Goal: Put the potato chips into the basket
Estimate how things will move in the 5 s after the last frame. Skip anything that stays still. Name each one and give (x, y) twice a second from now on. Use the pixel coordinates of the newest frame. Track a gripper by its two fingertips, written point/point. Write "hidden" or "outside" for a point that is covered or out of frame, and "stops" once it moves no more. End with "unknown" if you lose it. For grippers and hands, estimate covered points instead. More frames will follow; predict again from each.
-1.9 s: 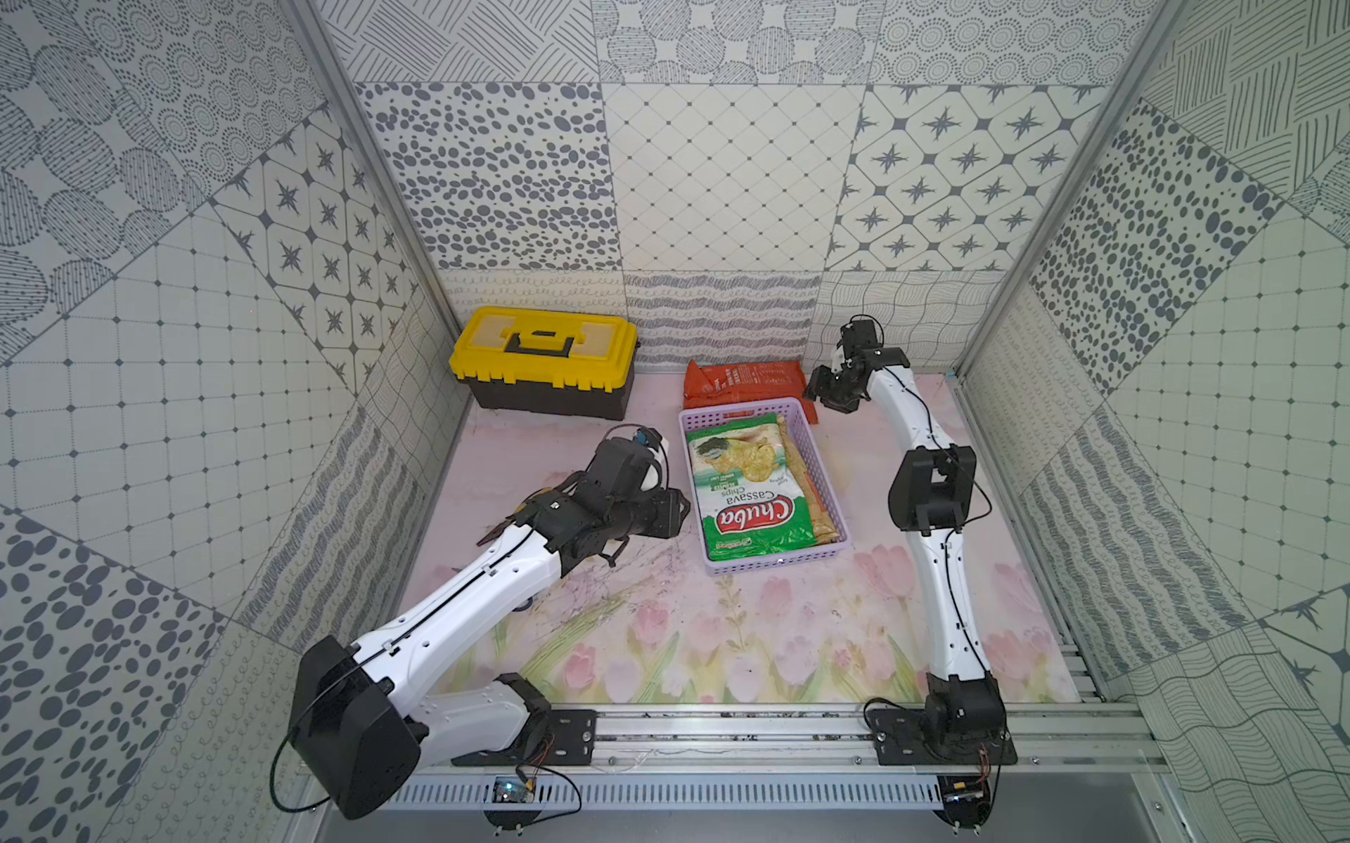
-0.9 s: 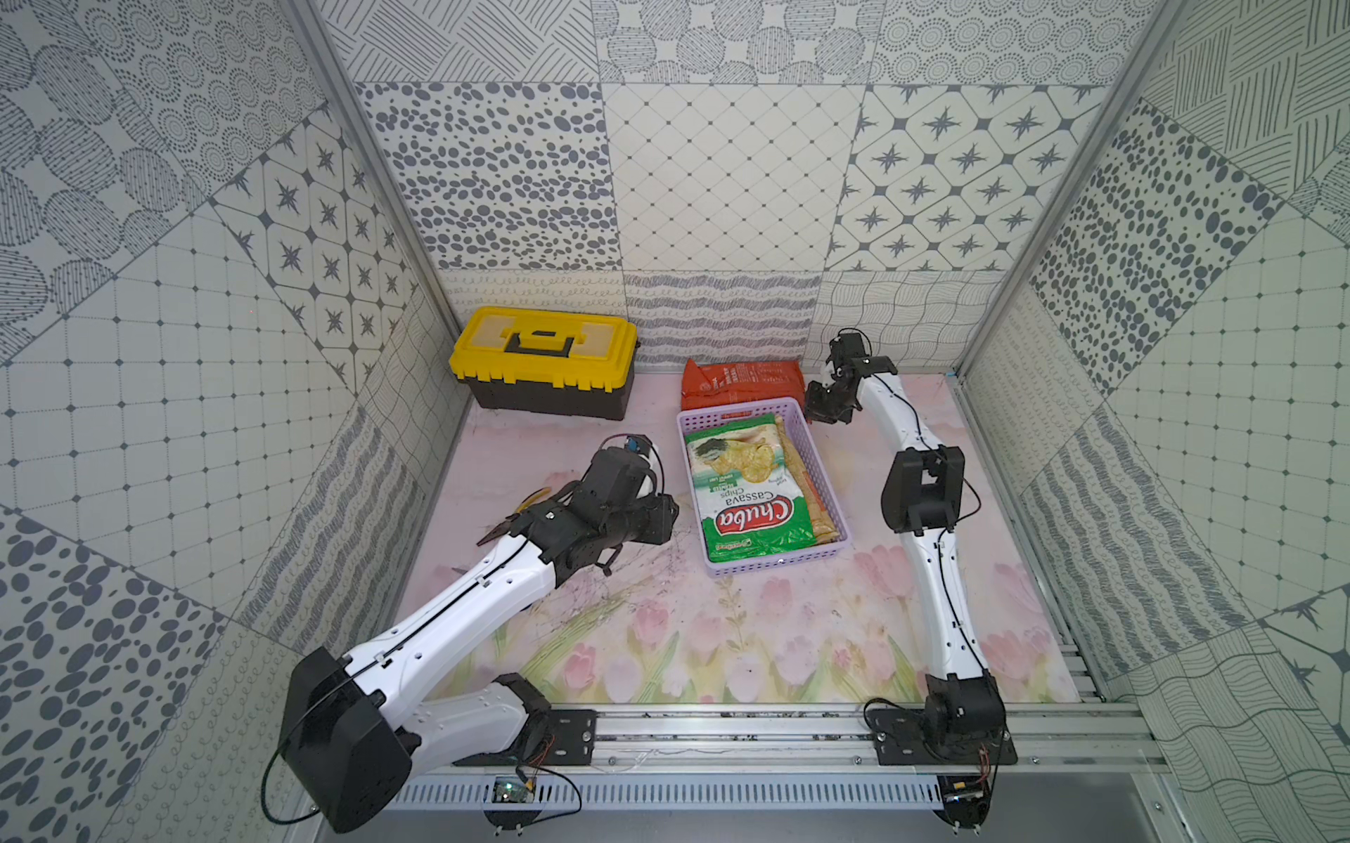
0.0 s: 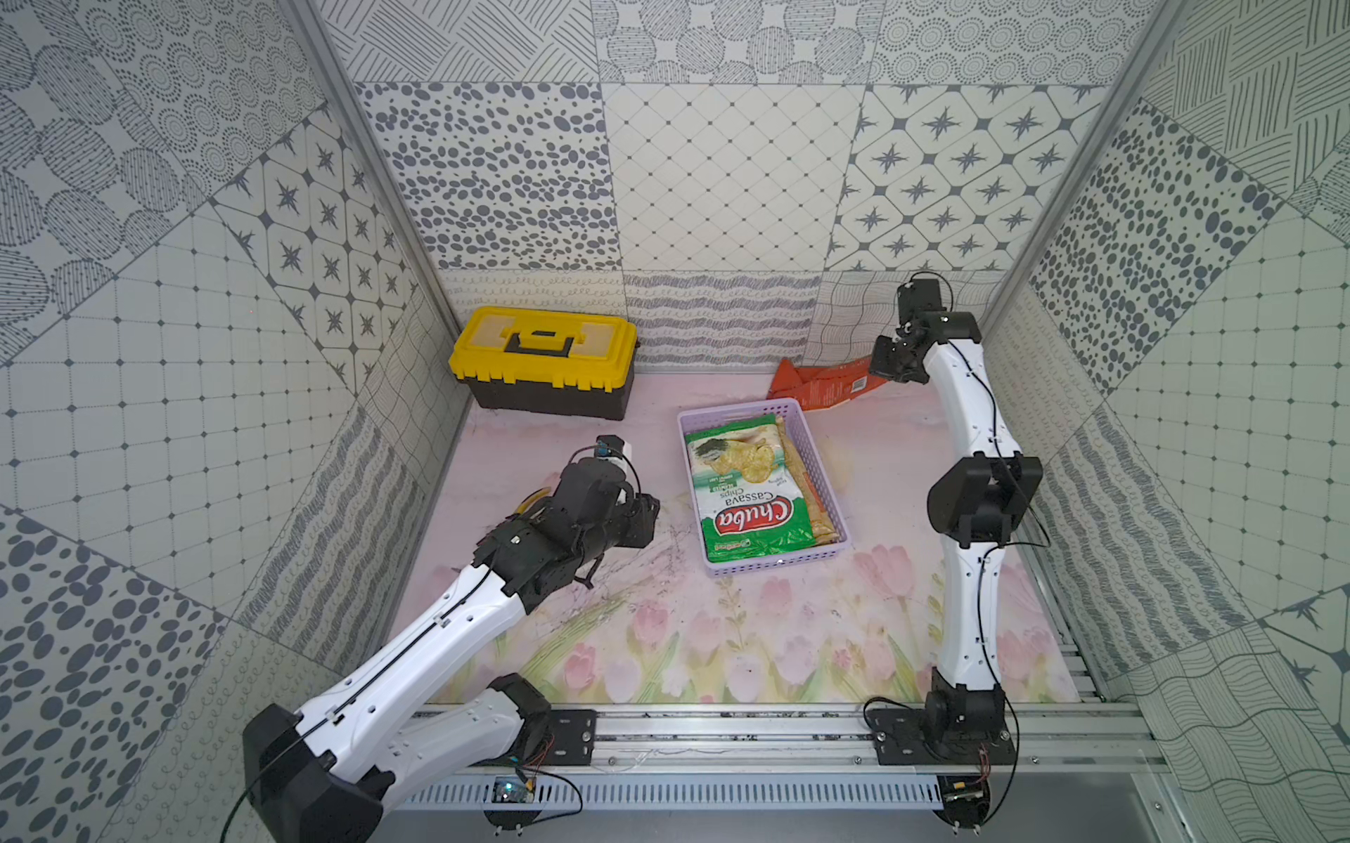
red chip bag: (827, 384) (880, 433) (890, 443) (890, 443) (890, 443) (890, 443) (890, 443) (890, 443) (893, 443) (906, 427) (904, 400)
robot's left gripper: (632, 499)/(658, 501) (624, 501)/(650, 502) (622, 504)/(648, 504) (622, 518)/(649, 516) (619, 522)/(645, 521) (613, 534)/(640, 532) stops
robot's right gripper: (885, 371)/(886, 371) (909, 299)/(910, 299) (883, 389)/(915, 395) (884, 422)/(915, 428) (896, 448)/(905, 450) (906, 448)/(907, 448) (885, 415)/(924, 424) (866, 432)/(902, 438) (883, 439)/(884, 440) (894, 433)/(896, 433) (921, 397)/(922, 398)

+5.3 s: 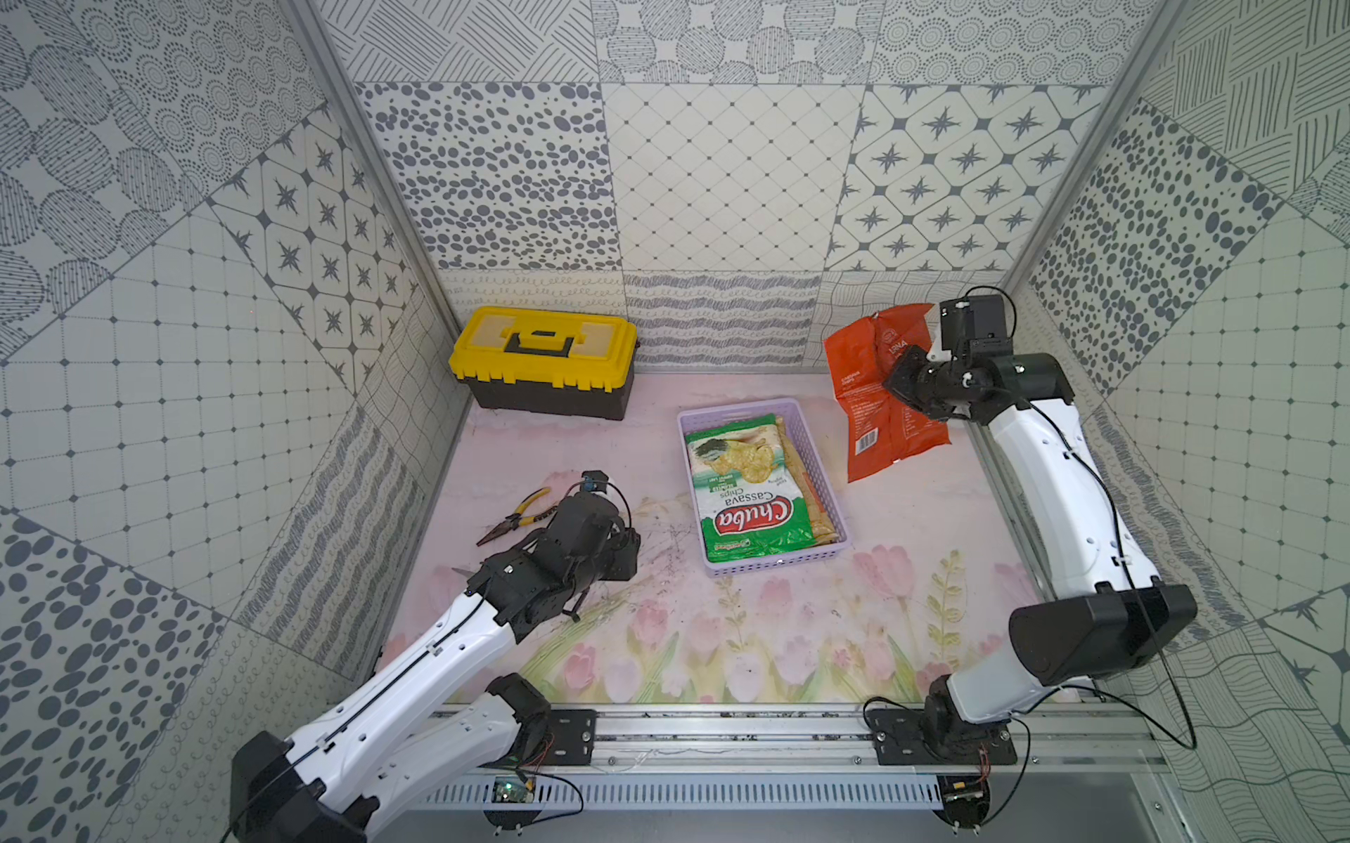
red chip bag: (886, 390) (791, 417) (763, 431) (761, 446) (762, 462) (763, 471) stops
robot's right gripper: (890, 384)/(892, 385) (796, 411)/(797, 412) (762, 424)/(763, 425) (766, 437)/(767, 438) (766, 454)/(767, 455) (759, 459)/(761, 462) (743, 466)/(752, 476) (720, 492)/(729, 501) (736, 448)/(745, 457) (787, 443)/(796, 453) (763, 448)/(774, 457)

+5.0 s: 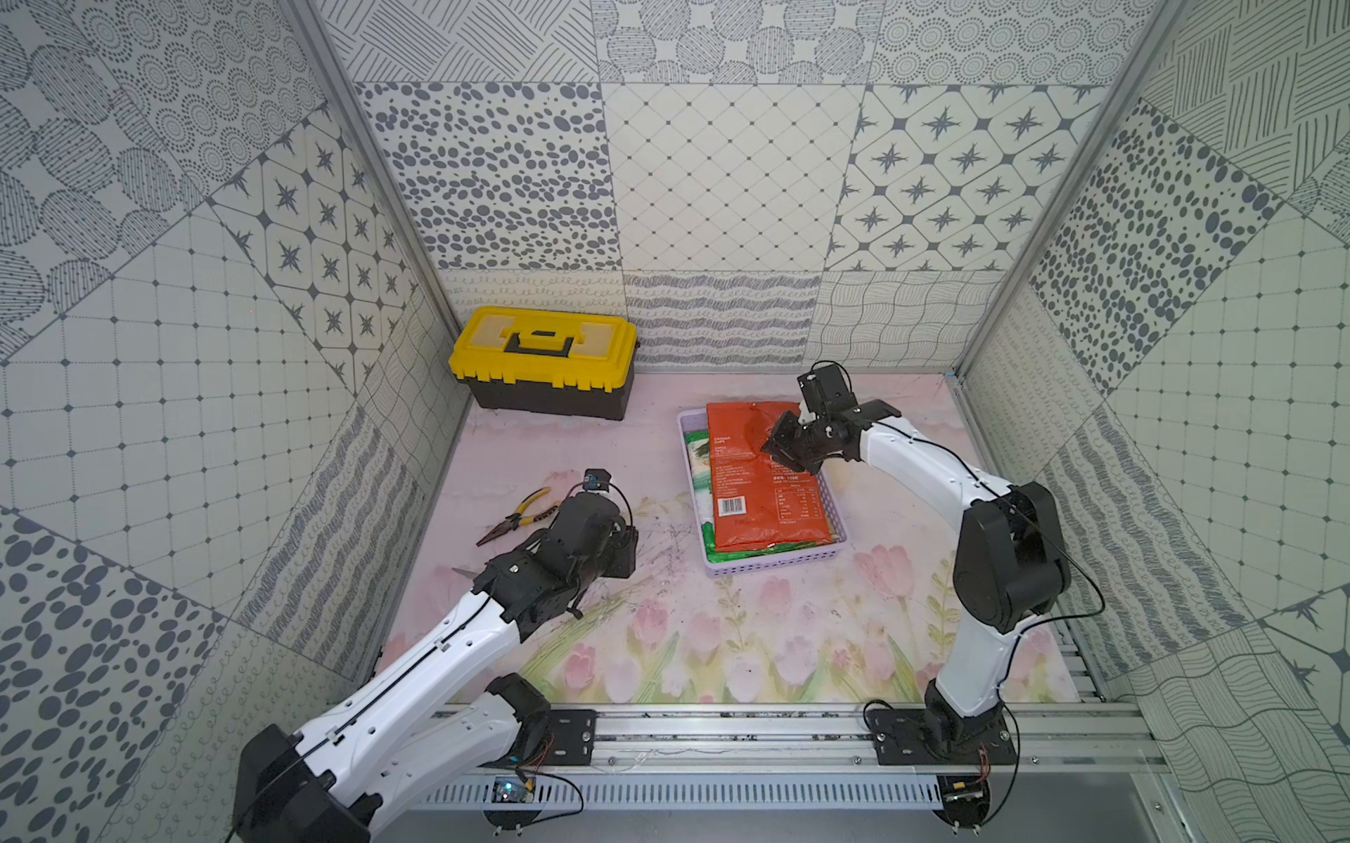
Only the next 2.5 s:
robot's left gripper: (609, 528)/(637, 530) (569, 488)/(601, 483) (546, 516)/(577, 511) (562, 499)/(592, 498) (563, 488)/(595, 489) (556, 486)/(603, 487)
robot's right gripper: (764, 447)/(774, 456) (939, 441)/(956, 455) (927, 509)/(946, 517) (900, 482)/(920, 485) (901, 476)/(921, 478) (868, 484)/(903, 486)

